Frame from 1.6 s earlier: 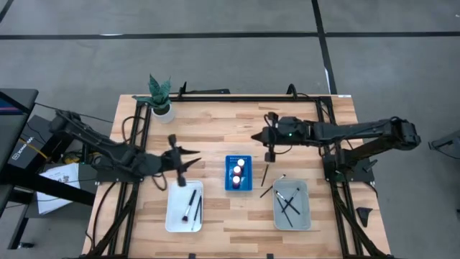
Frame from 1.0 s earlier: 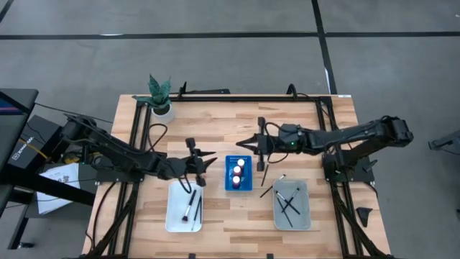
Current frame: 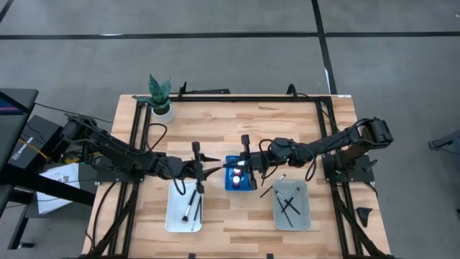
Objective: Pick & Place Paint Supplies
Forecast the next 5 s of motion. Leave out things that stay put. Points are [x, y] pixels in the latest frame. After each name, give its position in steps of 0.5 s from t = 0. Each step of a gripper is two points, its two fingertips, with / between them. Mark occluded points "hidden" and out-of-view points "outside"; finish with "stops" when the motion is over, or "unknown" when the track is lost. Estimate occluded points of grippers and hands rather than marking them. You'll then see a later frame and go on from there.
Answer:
black makeup brush with silver ferrule: [225, 165] [220, 168] [216, 170] [216, 169] [214, 170] [201, 182] [189, 202] [178, 209] [177, 209] stops
robot's left gripper: [221, 160]/[222, 167] [222, 160]/[223, 169] [222, 163]/[223, 172] [222, 165]/[223, 170] [219, 168]/[220, 169] [205, 179]/[205, 180] [195, 198]/[195, 199] [187, 209]/[187, 210] [187, 207]/[187, 207] [187, 206]/[188, 208] [186, 202]/[186, 205]
robot's right gripper: [223, 166]/[223, 166] [219, 173]/[219, 173] [214, 172]/[214, 172] [214, 171]/[214, 171] [215, 164]/[214, 160] [227, 156]/[226, 148] [234, 147]/[234, 140] [237, 146]/[237, 139] [237, 147]/[237, 140] [238, 147]/[238, 141] [248, 142]/[249, 136]

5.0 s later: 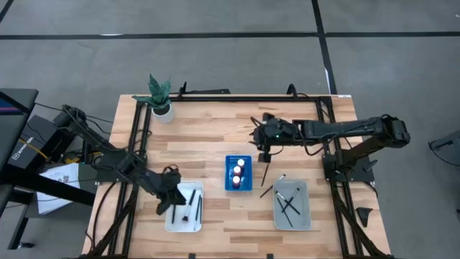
short thin black brush: [265, 173] [265, 173] [265, 173] [265, 173] [265, 173] [263, 172] [262, 170] [262, 170] [268, 170] [269, 164] [280, 155]
robot's left gripper: [186, 202]/[186, 205] [195, 160]/[196, 163] [200, 158]/[200, 162] [201, 159]/[201, 163] stops
robot's right gripper: [248, 142]/[249, 136] [276, 145]/[274, 139] [274, 156]/[270, 152] [274, 160]/[270, 156] [272, 159]/[269, 157] [271, 160]/[269, 158] [272, 161]/[269, 159] [272, 161]/[272, 161] [280, 163]/[280, 163] [282, 154]/[282, 154] [283, 154]/[283, 154]

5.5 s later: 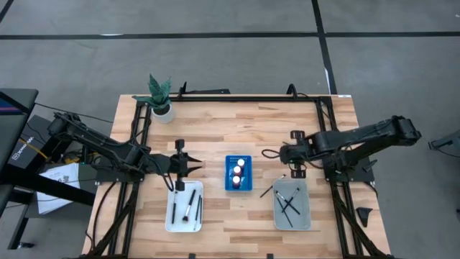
robot's right gripper: [288, 156]/[288, 156] [305, 144]/[307, 141] [307, 133]/[311, 129] [313, 128]/[316, 125] [312, 134]/[315, 131] [302, 141]/[305, 138] [296, 138]/[299, 135] [285, 130]/[289, 127] [290, 136]/[290, 132] [286, 134]/[285, 129] [287, 137]/[285, 133]

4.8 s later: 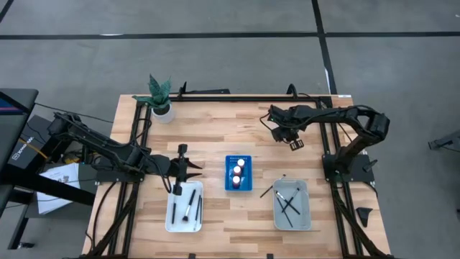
short thin black brush: hidden hidden hidden hidden hidden hidden [300, 130] [292, 132] [282, 145] [285, 165] [287, 185]
robot's right gripper: [287, 136]/[286, 132] [288, 136]/[286, 132] [287, 136]/[286, 133] [287, 136]/[286, 133] [288, 137]/[287, 134] [288, 136]/[287, 134] [286, 134]/[286, 134] [280, 133]/[280, 133] [279, 143]/[279, 143] [284, 160]/[284, 160] [288, 184]/[288, 184]

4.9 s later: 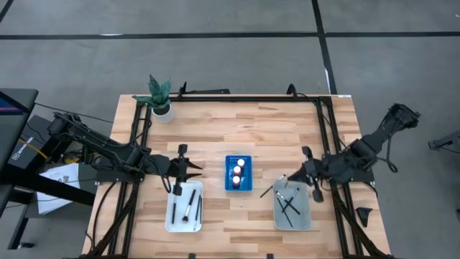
short thin black brush: [287, 181] [288, 200] [294, 207] [298, 209] stops
robot's left gripper: [203, 169]/[202, 173] [203, 169]/[203, 173] [205, 160]/[205, 164] [204, 157]/[204, 161] [204, 159]/[204, 163] [204, 154]/[204, 158] [202, 119]/[203, 122] [189, 89]/[192, 92] [184, 81]/[187, 83] stops
robot's right gripper: [288, 179]/[288, 179] [287, 198]/[287, 198] [290, 204]/[290, 204] [292, 199]/[292, 198] [287, 189]/[289, 184] [297, 155]/[302, 153] [293, 156]/[297, 155] [293, 160]/[297, 159] [285, 167]/[290, 166] [281, 169]/[286, 169] [283, 172]/[288, 172]

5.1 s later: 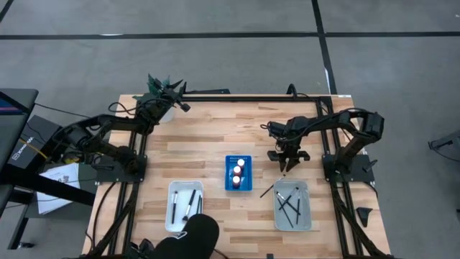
long thin brush with silver ferrule: [272, 186] [272, 186] [272, 187] [272, 187] [272, 186] [273, 186] [271, 182] [270, 174] [272, 163] [270, 158] [265, 158]
robot's right gripper: [282, 172]/[287, 172] [284, 176]/[289, 176] [283, 180]/[287, 180] [281, 177]/[286, 177] [281, 175]/[285, 176] [282, 174]/[284, 174] [278, 171]/[278, 171] [276, 162]/[276, 162] [281, 152]/[281, 152] [285, 143]/[285, 143] [274, 143]/[274, 143]

